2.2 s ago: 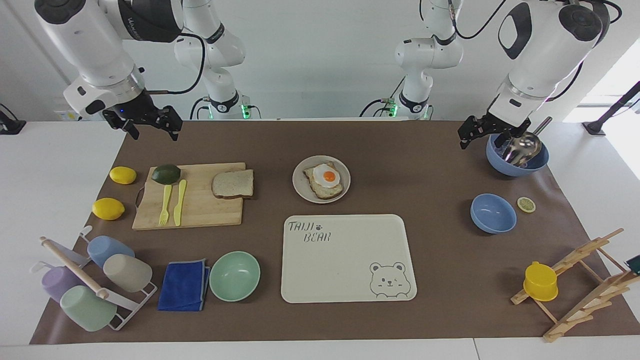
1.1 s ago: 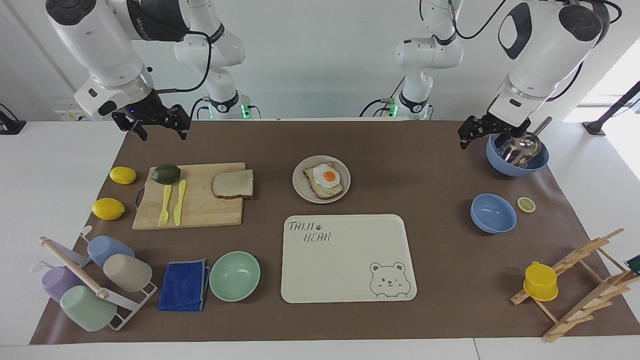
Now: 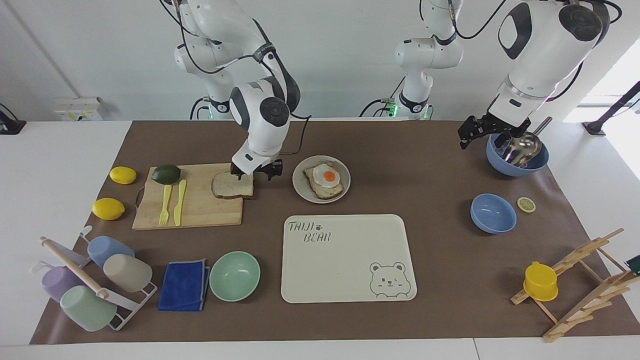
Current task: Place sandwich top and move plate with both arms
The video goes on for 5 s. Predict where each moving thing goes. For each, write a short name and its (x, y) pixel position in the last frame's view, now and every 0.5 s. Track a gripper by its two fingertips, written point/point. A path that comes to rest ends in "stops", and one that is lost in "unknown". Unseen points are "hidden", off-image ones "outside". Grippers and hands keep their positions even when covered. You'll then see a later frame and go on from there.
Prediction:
plain bread slice: (233, 184) (233, 184) (233, 184) (247, 181) (287, 173) (312, 167) (319, 167) stops
robot's left gripper: (466, 146)/(498, 144) (466, 146)/(498, 144) (466, 146)/(498, 144) (466, 146)/(498, 144) (466, 146)/(498, 144) (466, 146)/(498, 144) (466, 146)/(498, 144) (466, 146)/(498, 144) (466, 146)/(498, 144) (448, 151)/(478, 148) (394, 160)/(420, 156)
robot's right gripper: (242, 178)/(269, 180) (234, 186)/(259, 187) (235, 185)/(257, 186) (251, 179)/(255, 179) (298, 163)/(300, 163) (322, 158)/(324, 158) (332, 161)/(334, 161) (332, 167)/(340, 166) (313, 174)/(339, 172) (230, 159)/(264, 159) (167, 135)/(204, 136)

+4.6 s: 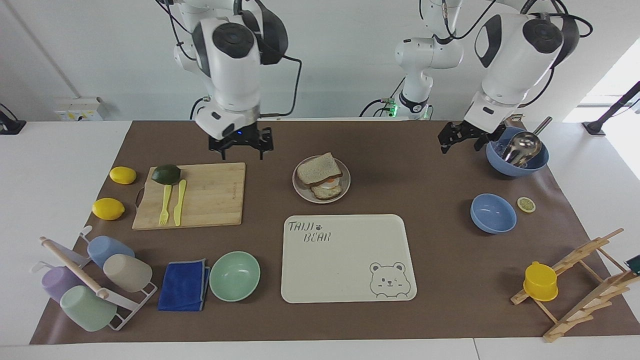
plain bread slice: (319, 170) (319, 170) (319, 170) (319, 170) (319, 170) (319, 170) (319, 169) (319, 167) (330, 172) (353, 195) (359, 242)
round beige plate: (321, 179) (321, 179) (321, 179) (321, 179) (321, 179) (321, 179) (321, 178) (322, 177) (335, 182) (358, 206) (365, 253)
toast with fried egg: (324, 180) (324, 180) (324, 180) (324, 180) (324, 180) (324, 180) (324, 180) (324, 179) (336, 185) (360, 210) (368, 258)
robot's left gripper: (433, 153)/(462, 149) (384, 164)/(409, 159) (357, 176)/(379, 171) (344, 174)/(365, 171) (340, 171)/(358, 168) (342, 170)/(351, 169) (345, 170)/(348, 170) (346, 170)/(347, 170) (359, 173)/(360, 173) (395, 211)/(396, 210) (395, 249)/(396, 248)
robot's right gripper: (202, 150)/(238, 150) (167, 133)/(204, 134) (160, 132)/(196, 133) (157, 133)/(192, 133) (144, 133)/(180, 133) stops

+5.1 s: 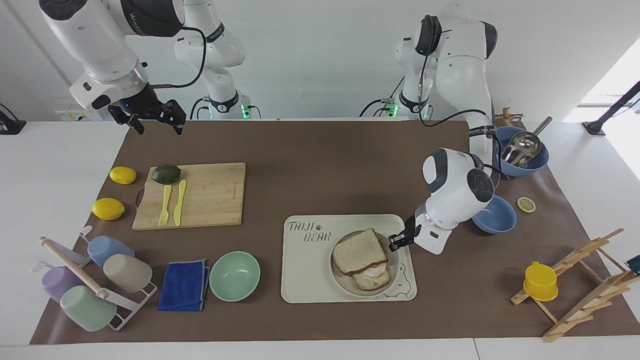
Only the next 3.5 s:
robot's left gripper: (394, 249)/(395, 249) (392, 249)/(393, 248) (404, 250)/(422, 244) (457, 195)/(486, 188) (465, 146)/(497, 142) (462, 138)/(493, 136) stops

